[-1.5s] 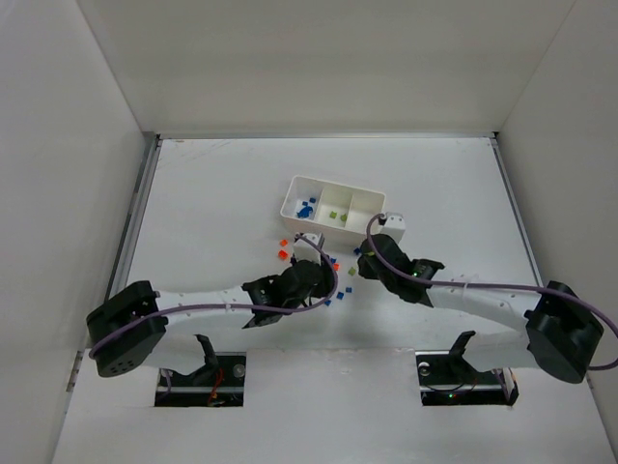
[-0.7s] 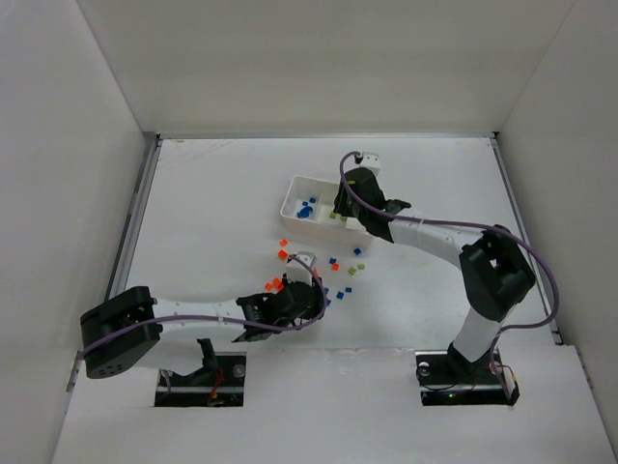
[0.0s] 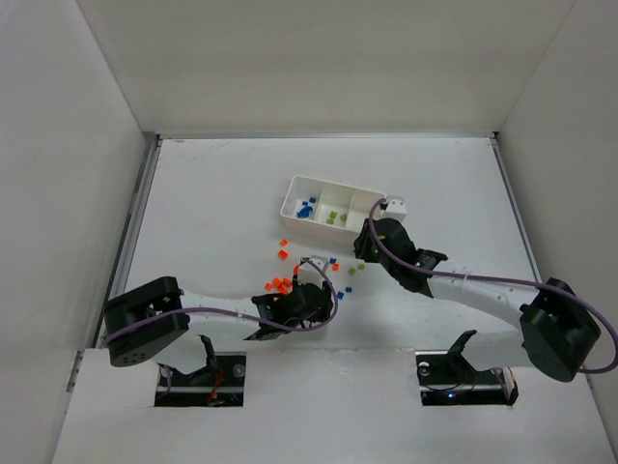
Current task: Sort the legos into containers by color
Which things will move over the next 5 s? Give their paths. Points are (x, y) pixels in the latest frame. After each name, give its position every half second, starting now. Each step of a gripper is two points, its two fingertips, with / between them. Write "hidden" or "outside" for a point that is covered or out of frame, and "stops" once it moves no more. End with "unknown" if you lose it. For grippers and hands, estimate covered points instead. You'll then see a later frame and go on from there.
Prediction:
green lego: (352, 271) (352, 271) (352, 271) (352, 271) hidden hidden hidden hidden hidden hidden (338, 222)
robot's left gripper: (318, 299)/(332, 303) (324, 299)/(335, 303) (328, 300)/(333, 302) (319, 280)/(325, 282) (311, 224)/(316, 223) (308, 207)/(313, 206) (304, 205)/(317, 202) (307, 255)/(320, 257) (316, 281)/(329, 285) (314, 288)/(327, 292) (319, 291)/(331, 295)
robot's right gripper: (356, 241)/(364, 242) (366, 259)/(374, 260) (367, 259)/(376, 260) (369, 267)/(376, 268) (355, 279)/(367, 279) (351, 278)/(363, 277) (346, 271)/(355, 271) (348, 270)/(352, 269) (349, 244)/(353, 244) (335, 206)/(345, 207) (352, 219)/(361, 220)

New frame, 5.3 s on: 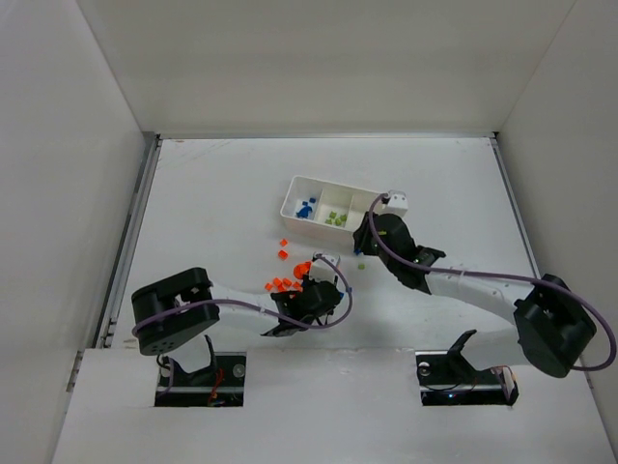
robot's left gripper: (326, 290)/(333, 292) (315, 266)/(319, 267) (302, 201)/(306, 200) (305, 202)/(316, 200) (296, 223)/(308, 222) (277, 264)/(289, 263) (275, 289)/(286, 290) (267, 298)/(279, 299) (269, 298)/(280, 298) (267, 292)/(278, 292) (265, 292)/(276, 292)
robot's right gripper: (355, 233)/(364, 234) (361, 266)/(371, 267) (357, 270)/(366, 270) (359, 269)/(365, 269) (360, 267)/(362, 267) (355, 266)/(362, 266) (356, 262)/(358, 261) (330, 209)/(332, 209) (342, 221)/(352, 221) (353, 268)/(366, 268) (350, 260)/(357, 260)

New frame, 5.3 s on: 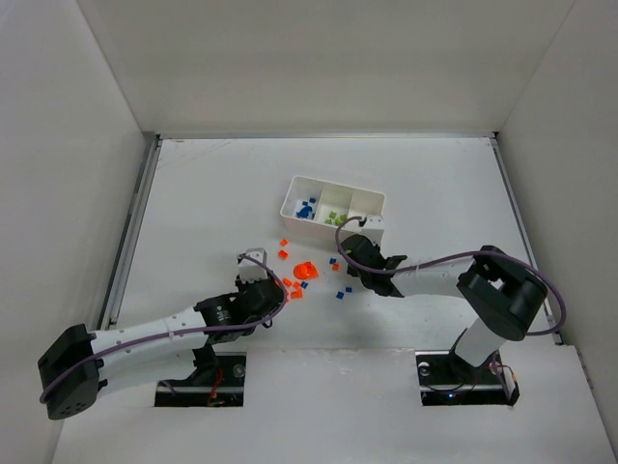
robot's left gripper: (265, 292)/(276, 291) (263, 299)/(277, 299) (264, 302)/(278, 302) (273, 299)/(283, 299) (276, 298)/(283, 298) (279, 292)/(286, 292) (289, 264)/(296, 264) (292, 250)/(299, 251) (293, 243)/(300, 243) (334, 217)/(341, 217) (359, 214)/(371, 216)
robot's right gripper: (353, 259)/(356, 259) (342, 233)/(346, 233) (329, 207)/(340, 207) (333, 223)/(343, 222) (343, 242)/(354, 242) (347, 281)/(358, 278) (336, 308)/(347, 303) (333, 295)/(342, 292) (343, 293)/(347, 292) (373, 260)/(376, 261) (377, 265)/(380, 265)

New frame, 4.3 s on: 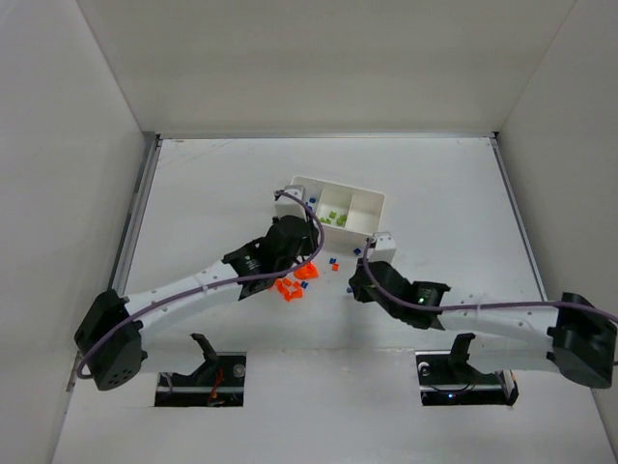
robot's left gripper: (309, 230)/(316, 230) (353, 212)/(360, 213) (353, 209)/(367, 211) (278, 228)/(291, 226) (261, 262)/(274, 260) (275, 284)/(283, 284) (279, 292)/(287, 292) (282, 283)/(290, 282) (284, 282)/(288, 282) (283, 279)/(289, 279) (279, 278)/(287, 277)
robot's right gripper: (351, 280)/(355, 280) (376, 264)/(379, 264) (374, 268)/(377, 268) (329, 220)/(333, 220) (304, 197)/(311, 197) (312, 204)/(320, 204) (335, 251)/(344, 249) (350, 270)/(358, 269) (346, 295)/(358, 292) (346, 292)/(353, 290) (347, 287)/(350, 286)

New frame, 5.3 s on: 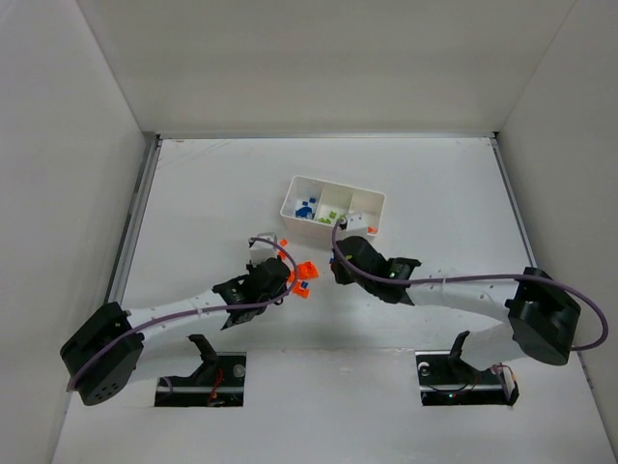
robot's left gripper: (276, 278)/(283, 278) (268, 276)/(281, 275) (267, 277)/(280, 276) (272, 275)/(281, 275) (272, 261)/(280, 260) (323, 216)/(331, 215) (357, 205)/(369, 205) (340, 208)/(351, 208) (296, 241)/(308, 240) (269, 266)/(282, 265) (266, 271)/(278, 270)
robot's right gripper: (334, 265)/(337, 265) (307, 204)/(311, 204) (304, 201)/(315, 199) (318, 221)/(329, 219) (343, 237)/(353, 235) (366, 264)/(373, 265) (369, 271)/(378, 272) (362, 263)/(373, 264) (353, 252)/(365, 253) (354, 254)/(359, 255) (313, 216)/(318, 216)

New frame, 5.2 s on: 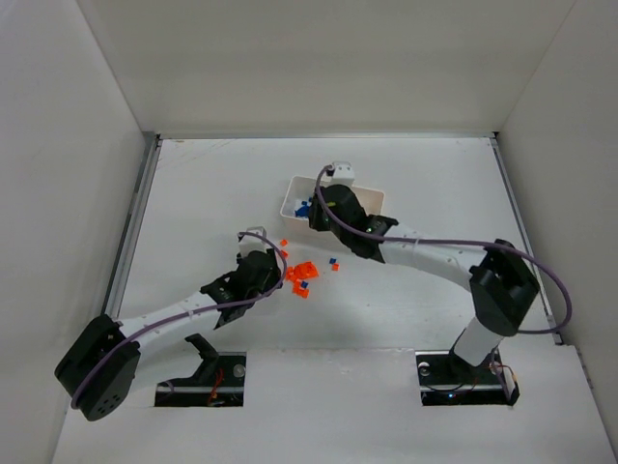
robot's left gripper: (266, 271)/(278, 270) (266, 274)/(277, 274) (259, 293)/(272, 292) (265, 285)/(273, 285) (269, 277)/(276, 276) (325, 216)/(333, 216) (356, 205)/(368, 206) (321, 215)/(332, 215) (288, 238)/(294, 237) (287, 276)/(297, 276) (290, 284)/(301, 285)
robot's right gripper: (310, 211)/(315, 210) (303, 202)/(314, 201) (318, 234)/(329, 233) (324, 244)/(335, 243) (338, 250)/(349, 249) (360, 272)/(370, 272) (363, 275)/(374, 275) (349, 277)/(361, 277) (332, 270)/(344, 269) (338, 267)/(339, 267) (331, 270)/(342, 268)

